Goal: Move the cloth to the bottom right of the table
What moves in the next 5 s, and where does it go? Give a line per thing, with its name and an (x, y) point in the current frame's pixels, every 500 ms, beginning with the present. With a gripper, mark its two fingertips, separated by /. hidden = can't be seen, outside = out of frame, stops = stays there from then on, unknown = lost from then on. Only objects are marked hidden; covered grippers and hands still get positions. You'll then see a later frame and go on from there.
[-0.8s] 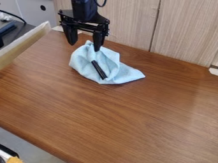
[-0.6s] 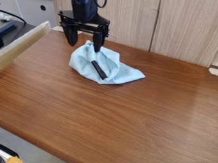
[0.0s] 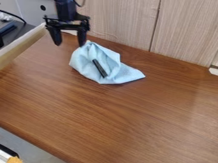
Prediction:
light blue cloth: (102, 65) (102, 65) (102, 66) (103, 69) (103, 71) (97, 70) (92, 69) (92, 72) (95, 78) (98, 84) (99, 90)
black marker: (100, 68) (99, 70) (99, 70) (98, 79) (98, 83) hidden hidden hidden hidden hidden hidden
black robot gripper: (58, 45)/(81, 47) (59, 50)/(81, 48) (68, 58)/(89, 52) (75, 60)/(88, 58) (77, 62)/(82, 62) (72, 55)/(77, 55) (66, 49)/(71, 48) (74, 57)/(79, 56) (90, 75)/(96, 74) (107, 92)/(113, 91) (118, 114)/(124, 114)

